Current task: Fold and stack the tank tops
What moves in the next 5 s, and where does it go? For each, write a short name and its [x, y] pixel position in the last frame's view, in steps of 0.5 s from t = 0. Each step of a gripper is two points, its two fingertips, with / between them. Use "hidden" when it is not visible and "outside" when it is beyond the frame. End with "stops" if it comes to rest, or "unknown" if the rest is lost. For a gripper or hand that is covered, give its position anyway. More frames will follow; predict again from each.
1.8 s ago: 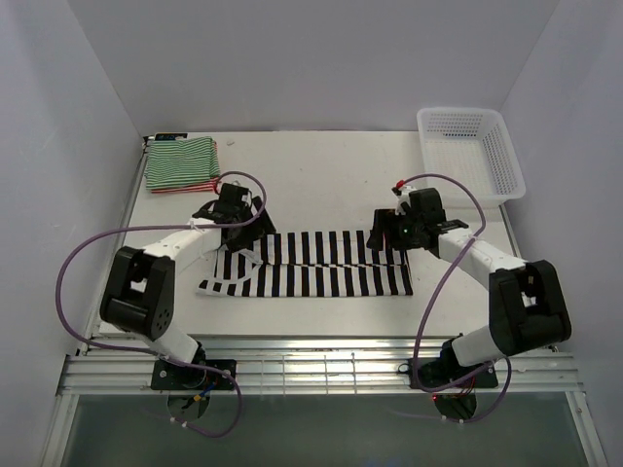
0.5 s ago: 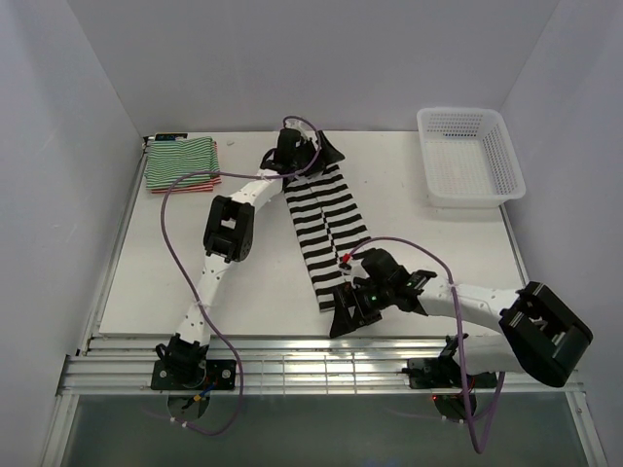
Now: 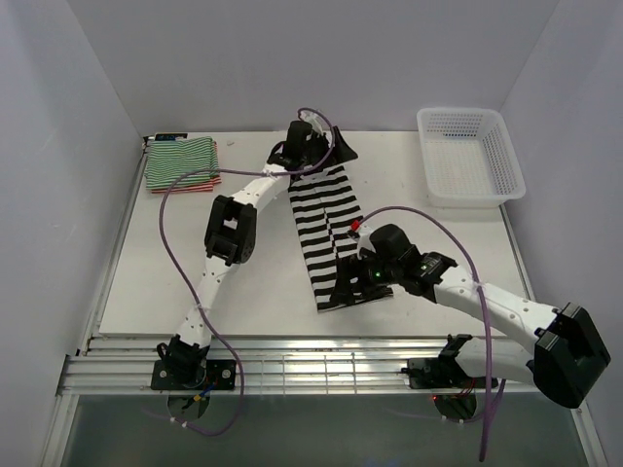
black-and-white striped tank top: [333, 232] [333, 232] [333, 232] [333, 232] [333, 232] [333, 232] [340, 238] [342, 234] [343, 217] [342, 211] [342, 210]
robot's left gripper: [337, 161]/[356, 155] [312, 166]/[335, 163] [292, 304]/[317, 293] [315, 311]/[325, 307] [321, 311]/[321, 311] [320, 309]/[320, 309] [314, 315]/[314, 315] [318, 301]/[318, 301] [318, 248]/[318, 248] [314, 216]/[314, 216] [316, 210]/[316, 210]
robot's right gripper: [330, 299]/[352, 290] [374, 270]/[398, 271] [378, 289]/[400, 293] [376, 289]/[399, 293] [382, 293]/[394, 295] [386, 294]/[387, 294] [383, 315]/[383, 315] [382, 291]/[382, 291] [380, 244]/[380, 244] [375, 212]/[375, 213] [373, 203]/[373, 203]

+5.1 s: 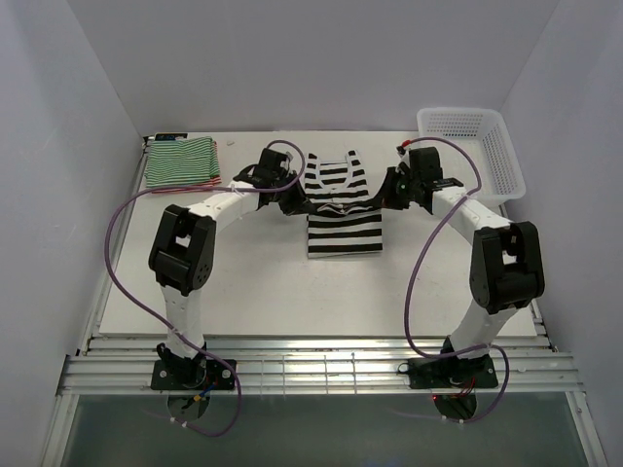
black-and-white striped tank top: [342, 209] [341, 208] [341, 208] [341, 207] [341, 207] [341, 208] [342, 209] [342, 209] [342, 209] [341, 208] [344, 221]
robot's left gripper: [315, 210]/[315, 210] [312, 210]/[312, 210] [310, 210]/[310, 210] [300, 211]/[321, 199] [302, 222]/[324, 208] [312, 246]/[334, 233] [310, 250]/[332, 237] [300, 252]/[324, 241] [309, 256]/[320, 252] [316, 255]/[316, 255] [313, 266]/[313, 266]
robot's right gripper: [372, 203]/[373, 203] [369, 203]/[369, 203] [368, 203]/[368, 203] [359, 196]/[372, 201] [354, 207]/[372, 213] [351, 233]/[368, 242] [353, 240]/[371, 247] [365, 242]/[386, 248] [370, 247]/[384, 253] [375, 248]/[379, 249] [380, 262]/[380, 262]

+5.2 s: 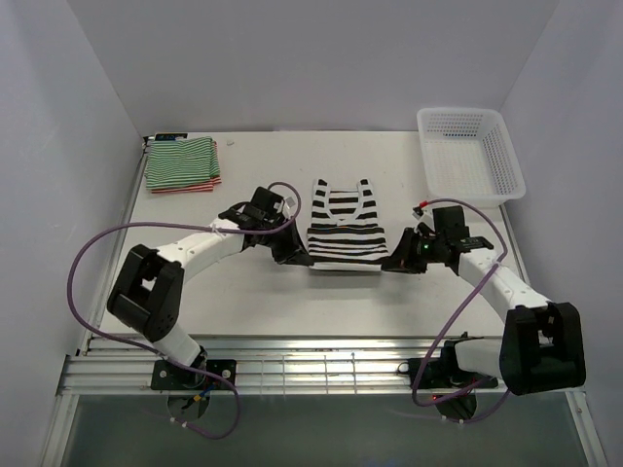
black-and-white striped tank top: [346, 231] [344, 225] [343, 218] [342, 212] [342, 208] [343, 203] [343, 199] [344, 197] [342, 203] [333, 237] [329, 250]
robot's left gripper: [312, 263]/[312, 263] [309, 235]/[309, 235] [305, 212]/[305, 212] [307, 191]/[307, 191] [308, 182]/[308, 182] [312, 178]/[312, 178] [303, 179]/[321, 167] [310, 175]/[329, 163] [316, 215]/[334, 202] [298, 256]/[320, 244] [283, 250]/[309, 242]
robot's right gripper: [383, 267]/[383, 267] [380, 239]/[381, 239] [377, 217]/[377, 217] [373, 195]/[373, 195] [371, 187]/[371, 187] [372, 181]/[373, 181] [370, 171]/[380, 180] [356, 171]/[372, 179] [352, 206]/[367, 216] [344, 253]/[361, 260] [350, 245]/[369, 248]

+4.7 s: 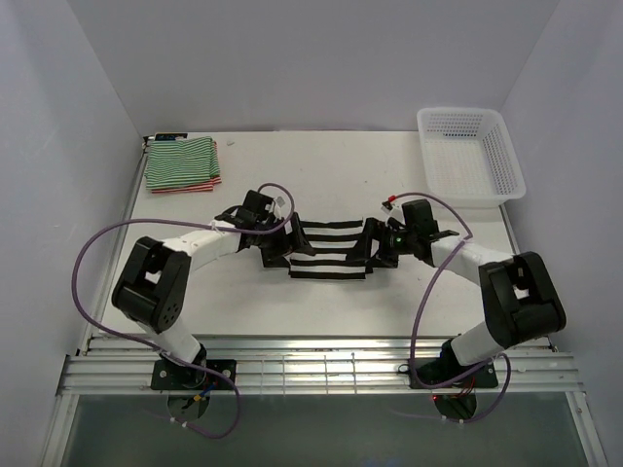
black-and-white striped tank top: [329, 250] [329, 250] [329, 250] [329, 250] [332, 249] [303, 241] [264, 213] [229, 184] [211, 167] [208, 162] [203, 156]
robot's left gripper: [291, 264]/[314, 253] [280, 248]/[307, 241] [284, 251]/[308, 246] [294, 247]/[313, 244] [305, 244]/[306, 244] [280, 235]/[281, 235] [239, 200]/[240, 201] [205, 153]/[206, 153] [195, 140]/[196, 141] [193, 135]/[194, 135] [190, 128]/[191, 128]
robot's right gripper: [346, 257]/[364, 263] [352, 244]/[372, 246] [358, 246]/[380, 247] [362, 246]/[384, 246] [366, 245]/[388, 245] [368, 245]/[390, 244] [370, 248]/[392, 249] stops

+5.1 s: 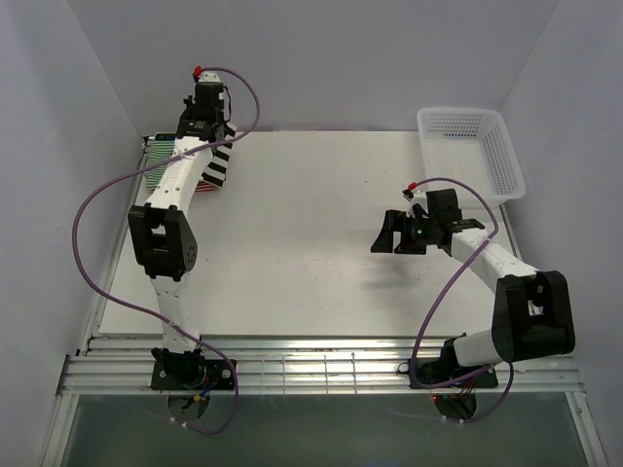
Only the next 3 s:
black-and-white striped tank top: [202, 155] [202, 152] [201, 146] [196, 152] [191, 159] [187, 160] [185, 161]
robot's left gripper: [190, 129]/[191, 129] [192, 128]/[193, 128] [191, 120]/[192, 120] [187, 127]/[188, 127] [177, 145]/[178, 145] [157, 147]/[158, 146] [159, 150]/[160, 150]

